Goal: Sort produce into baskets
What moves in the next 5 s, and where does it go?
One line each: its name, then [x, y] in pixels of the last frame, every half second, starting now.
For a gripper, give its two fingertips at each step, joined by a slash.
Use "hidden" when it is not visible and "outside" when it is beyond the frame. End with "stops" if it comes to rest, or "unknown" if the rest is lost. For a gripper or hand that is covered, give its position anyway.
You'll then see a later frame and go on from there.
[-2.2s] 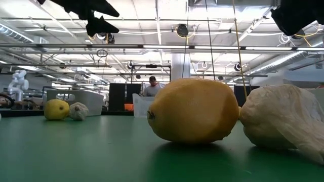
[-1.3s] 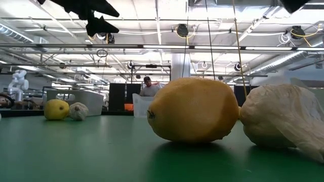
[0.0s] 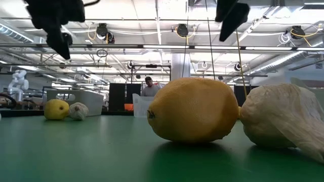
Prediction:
yellow lemon: [57, 110] [57, 110] [57, 110] [57, 110] [56, 105] [65, 87] [81, 67] [78, 76] hidden hidden hidden
robot's left gripper: [68, 59]/[60, 44] [71, 75]/[47, 71] [71, 98]/[46, 97] [70, 108]/[46, 109] [65, 108]/[49, 109] [76, 79]/[66, 78] [85, 64]/[88, 64] [77, 77]/[84, 78] [78, 84]/[85, 86] [75, 85]/[84, 87] [79, 78]/[88, 74]
robot's right gripper: [219, 23]/[222, 41] [214, 30]/[216, 45] [223, 22]/[222, 40] [229, 18]/[229, 38] [233, 12]/[234, 35] [233, 6]/[234, 32] [209, 2]/[216, 27] [183, 3]/[196, 27] [181, 1]/[196, 26] [183, 3]/[196, 27] [188, 14]/[200, 33]

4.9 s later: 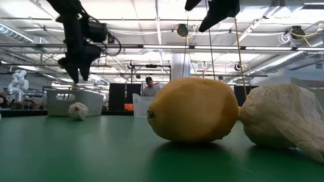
yellow lemon: hidden hidden hidden hidden hidden hidden hidden hidden [25, 32] [40, 47] [65, 72]
robot's left gripper: [77, 82]/[86, 80] [79, 52]/[83, 39] outside outside outside outside outside outside outside [61, 51]/[73, 47] [74, 73]/[83, 74]
robot's right gripper: [188, 12]/[200, 32] [188, 16]/[200, 34] [189, 19]/[198, 35] [193, 20]/[196, 34] [204, 14]/[196, 32] [199, 13]/[195, 35] [190, 12]/[190, 34] [186, 8]/[187, 32] [185, 10]/[187, 33] [177, 5]/[183, 31] outside/[188, 23]

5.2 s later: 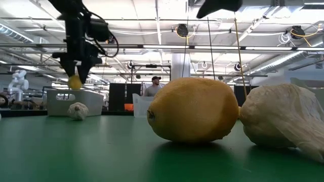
yellow lemon: [238, 113] [238, 113] [238, 113] [238, 113] [238, 113] [238, 113] [238, 114] [226, 92] [207, 54] [192, 17] [192, 1]
robot's left gripper: [74, 81]/[83, 83] [73, 82]/[84, 85] [98, 71]/[109, 63] [125, 50]/[134, 33] [109, 44]/[119, 30] [109, 45]/[120, 32] [109, 45]/[120, 32] [108, 46]/[119, 32] [123, 29]/[129, 10] outside outside
robot's right gripper: outside/[198, 18] outside/[214, 15] [205, 12]/[225, 30] [227, 60]/[248, 57] [225, 94]/[245, 94] [224, 108]/[245, 109] [227, 118]/[244, 117] [229, 116]/[237, 116] [201, 67]/[207, 75] [191, 7]/[190, 24] outside/[194, 3]

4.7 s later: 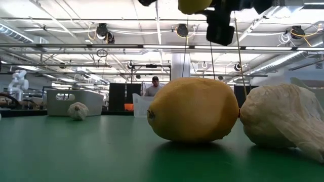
yellow lemon: [194, 2] [190, 0] [189, 0] [187, 0] [159, 9] [92, 52] [69, 77] [67, 87] hidden hidden hidden
robot's left gripper: outside outside outside outside [164, 0]/outside [79, 55]/[86, 56] [68, 76]/[77, 78] [65, 87]/[75, 91] [77, 85]/[88, 85] [118, 71]/[128, 61] [167, 90]/[184, 74]
robot's right gripper: outside/[195, 11] outside/[193, 2] outside/[192, 1] outside outside/[186, 11] outside/[187, 18] outside/[188, 22] outside/[198, 31] outside/[204, 28] outside/[217, 20] outside/[222, 17]

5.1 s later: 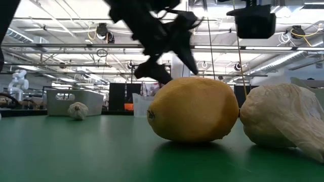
robot's left gripper: [178, 89]/[196, 74] [190, 103]/[211, 96] [185, 120]/[208, 118] [187, 120]/[203, 118] [148, 76]/[157, 74] [93, 68]/[98, 69] [78, 88]/[86, 89] [74, 87]/[83, 89] [97, 70]/[108, 64] [139, 18]/outside outside
robot's right gripper: outside/[227, 14] outside/[256, 8] outside/[266, 16] outside/[262, 24] outside/[247, 21] outside/[213, 18] outside/[202, 20] [194, 5]/[200, 30] outside/[209, 20] outside/[219, 8] outside

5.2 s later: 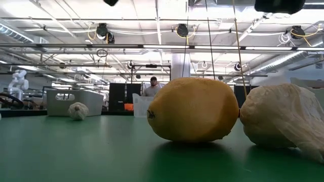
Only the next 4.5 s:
orange-yellow lemon: [193, 110] [193, 110] [193, 110] [192, 111] [187, 76] [149, 50] [107, 60] [75, 79] [70, 99] hidden
robot's left gripper: outside [189, 61]/[210, 27] [186, 102]/[214, 88] [186, 110]/[215, 100] [191, 102]/[211, 91] [146, 43]/[156, 34] [101, 59]/[108, 59] [73, 79]/[78, 80] [75, 81]/[82, 82] [80, 82]/[87, 78]
robot's right gripper: outside outside outside/[284, 30] outside/[275, 35] outside/[266, 42] [265, 8]/[242, 44] [219, 23]/[212, 49] [191, 18]/[193, 43] [190, 18]/[192, 43] [194, 10]/[195, 38]

